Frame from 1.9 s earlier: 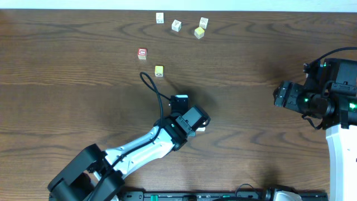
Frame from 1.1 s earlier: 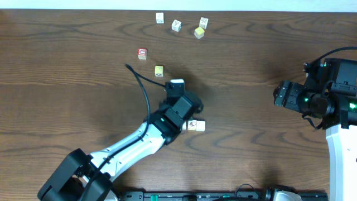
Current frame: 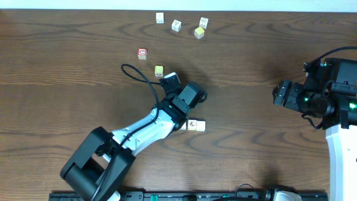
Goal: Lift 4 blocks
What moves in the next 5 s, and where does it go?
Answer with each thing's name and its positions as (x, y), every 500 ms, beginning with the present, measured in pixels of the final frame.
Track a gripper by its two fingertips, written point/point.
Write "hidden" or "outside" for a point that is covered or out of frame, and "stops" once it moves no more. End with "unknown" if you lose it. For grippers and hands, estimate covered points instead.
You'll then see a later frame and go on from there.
robot's left gripper: (174, 97)/(186, 92) (170, 104)/(181, 97) (171, 106)/(181, 98) (176, 104)/(180, 101) (172, 107)/(177, 105) (161, 109)/(167, 108) (167, 121)/(173, 120) (168, 122)/(174, 121) (166, 122)/(172, 121) (171, 121)/(177, 121) (170, 122)/(177, 122)

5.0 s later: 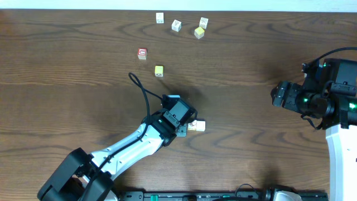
robot's left gripper: (170, 122)/(177, 122) (170, 122)/(178, 122) (169, 122)/(179, 122) (168, 114)/(180, 114) (120, 92)/(121, 91) (81, 86)/(81, 86) (84, 109)/(85, 109) (104, 131)/(105, 130) (125, 126)/(126, 126) (144, 128)/(145, 128) (148, 126)/(149, 126)
robot's right gripper: (272, 92)/(298, 100) (272, 92)/(298, 100) (272, 92)/(298, 100) (274, 92)/(296, 99) (290, 80)/(290, 80) (295, 71)/(295, 71) (285, 115)/(285, 115) (266, 115)/(266, 115) (227, 117)/(227, 117) (226, 124)/(226, 124) (221, 122)/(221, 122)

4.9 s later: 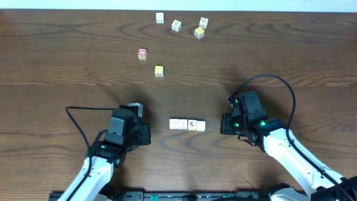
robot's left gripper: (147, 126)/(148, 126) (149, 127)/(150, 127) (153, 126)/(154, 126) (153, 126)/(154, 126) (153, 124)/(154, 124) (159, 123)/(160, 123) stops
robot's right gripper: (222, 122)/(222, 122) (222, 123)/(222, 123) (217, 126)/(217, 126) (213, 126)/(213, 126) (208, 125)/(208, 125) (206, 123)/(206, 123) (203, 126)/(203, 126) (205, 128)/(205, 128) (205, 131)/(205, 131) (204, 129)/(204, 129) (202, 129)/(202, 129)

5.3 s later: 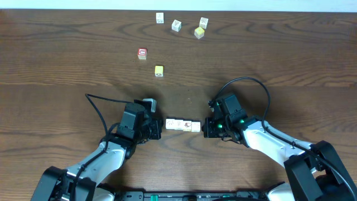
robot's right gripper: (203, 129)/(203, 129) (208, 135)/(208, 135) (199, 142)/(199, 142) (196, 138)/(196, 138) (196, 136)/(196, 136) (196, 134)/(196, 134) (195, 136)/(195, 136) (192, 137)/(192, 137) (191, 134)/(191, 134) stops

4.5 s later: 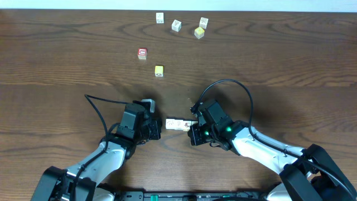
robot's right gripper: (188, 134)/(188, 134) (188, 133)/(188, 133) (188, 132)/(188, 132) (190, 136)/(190, 136) (206, 143)/(206, 143) (208, 127)/(208, 127) (204, 126)/(204, 126) (201, 126)/(201, 126) stops

